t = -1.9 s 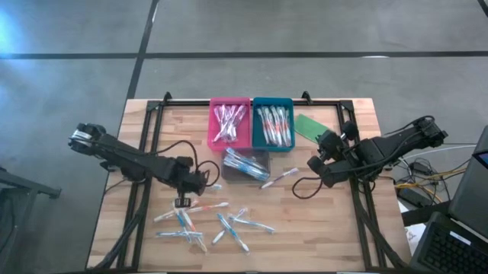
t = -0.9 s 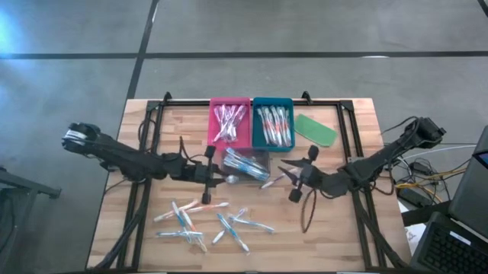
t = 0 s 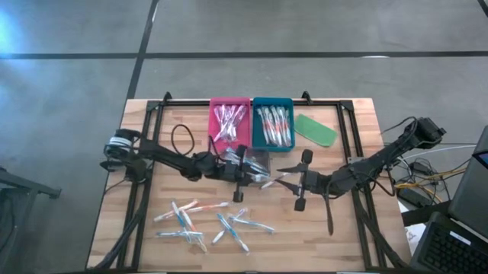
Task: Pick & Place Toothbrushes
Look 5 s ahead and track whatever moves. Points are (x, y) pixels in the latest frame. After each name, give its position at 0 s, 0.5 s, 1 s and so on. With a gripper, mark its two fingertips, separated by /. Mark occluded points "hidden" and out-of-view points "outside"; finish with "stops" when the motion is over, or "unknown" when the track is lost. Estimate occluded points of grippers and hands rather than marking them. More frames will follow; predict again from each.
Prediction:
blue wrapped toothbrush: (257, 179) (267, 180) (267, 179) (263, 178) (264, 179) (266, 180) (271, 179) (275, 171) (270, 165) (259, 167) (250, 166)
robot's left gripper: (266, 177)/(266, 178) (277, 176)/(277, 177) (273, 173)/(273, 175) (272, 175)/(272, 176) (273, 175)/(273, 177) (276, 176)/(276, 177) (278, 176)/(278, 178) (276, 170)/(274, 178) (242, 142)/(242, 154) (240, 149)/(239, 160) (235, 160)/(234, 171)
robot's right gripper: (275, 180)/(276, 171) (275, 180)/(276, 176) (278, 181)/(278, 178) (277, 182)/(278, 173) (276, 181)/(278, 170) (276, 179)/(277, 171) (274, 177)/(274, 175) (275, 173)/(275, 172) (276, 167)/(276, 167) (275, 178)/(275, 177) (273, 180)/(273, 180)

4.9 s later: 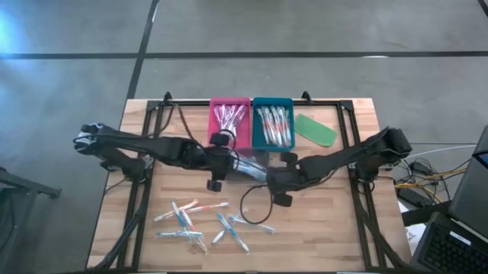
robot's left gripper: (235, 158)/(234, 169) (238, 163)/(236, 173) (240, 164)/(239, 171) (240, 167)/(240, 168) (235, 158)/(235, 159) (237, 157)/(236, 157) (235, 159)/(235, 160) (234, 159)/(234, 161) (233, 152)/(231, 160) (229, 148)/(227, 154) (229, 156)/(228, 158)
robot's right gripper: (276, 180)/(276, 179) (270, 181)/(271, 180) (268, 180)/(268, 179) (268, 180)/(268, 178) (282, 178)/(285, 168) (293, 160)/(298, 148) (298, 156)/(303, 145) stops

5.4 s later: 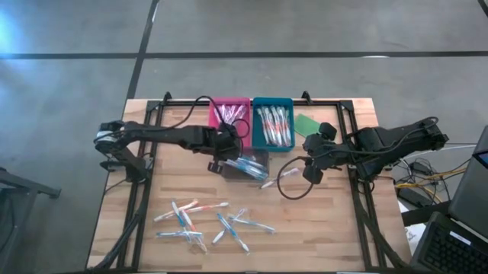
orange wrapped toothbrush: (207, 208) (207, 208) (207, 208) (207, 208) (207, 208) (207, 208) (207, 208) (207, 208) (206, 207) (208, 205) (220, 204)
robot's left gripper: (230, 149)/(230, 151) (232, 154)/(232, 155) (234, 158)/(234, 159) (233, 148)/(232, 149) (213, 150)/(213, 151) (201, 176)/(201, 177) (199, 203)/(199, 204) (207, 206)/(206, 213) (207, 204)/(207, 211) (209, 203)/(209, 208) (219, 205)/(219, 205)

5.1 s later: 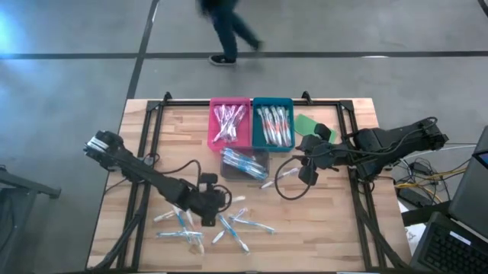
orange wrapped toothbrush: (223, 203) (236, 179) (237, 175) (252, 176) (264, 175) (269, 172) (271, 170) (271, 164) (273, 119) (280, 94) (273, 106)
robot's left gripper: (223, 200)/(223, 201) (235, 178)/(235, 178) (234, 173)/(234, 173) (251, 177)/(251, 177) (267, 175)/(267, 175) (269, 171)/(269, 171) (269, 171)/(269, 172) (263, 155)/(264, 168) (238, 148)/(239, 160) (232, 146)/(234, 158) (232, 147)/(234, 159)
robot's right gripper: (293, 156)/(296, 150) (285, 166)/(286, 162) (269, 172)/(270, 167) (269, 179)/(269, 168) (269, 179)/(269, 168) (269, 176)/(269, 170) (269, 173)/(269, 173) (269, 171)/(269, 170) (272, 129)/(272, 129) (280, 108)/(280, 108) (273, 115)/(273, 115)

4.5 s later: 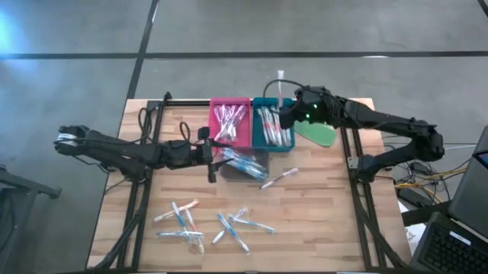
orange wrapped toothbrush: (281, 94) (274, 105) (271, 117) (271, 124) stops
robot's left gripper: (232, 146)/(234, 158) (232, 147)/(234, 159) (232, 147)/(233, 159) (232, 147)/(233, 159) (232, 147)/(233, 159) (232, 147)/(233, 159) (231, 148)/(233, 160) (229, 172)/(227, 183) (224, 196)/(218, 207) (220, 198)/(215, 209) (222, 213)/(216, 223)
robot's right gripper: (280, 109)/(280, 109) (274, 114)/(274, 114) (270, 125)/(271, 125) (272, 129)/(272, 129) (273, 132)/(275, 132) (269, 133)/(274, 132) (262, 119)/(268, 118) (264, 117)/(266, 114) (276, 137)/(276, 136) (279, 168)/(280, 168) (283, 171)/(283, 171)

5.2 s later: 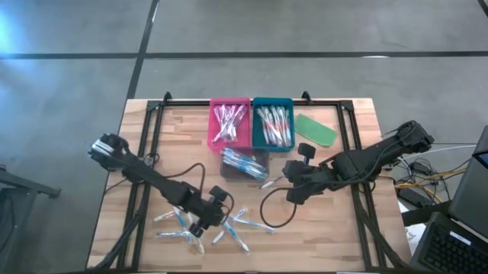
blue wrapped toothbrush: (233, 233) (233, 233) (236, 231) (238, 212) (240, 194) (234, 189) (256, 185) (262, 180) stops
robot's left gripper: (223, 214)/(217, 224) (224, 215)/(218, 224) (222, 218)/(220, 220) (218, 212)/(217, 214) (229, 194)/(229, 195) (229, 190)/(229, 192) (251, 185)/(251, 187) (259, 179)/(259, 181) (260, 178)/(260, 179) stops
robot's right gripper: (283, 171)/(283, 171) (283, 171)/(283, 171) (283, 171)/(283, 171) (284, 171)/(284, 171) (281, 174)/(281, 174) (264, 188)/(264, 188) (262, 190)/(263, 180) (262, 191)/(263, 178) (261, 186)/(262, 176) (260, 180)/(260, 175) (260, 179)/(260, 177)

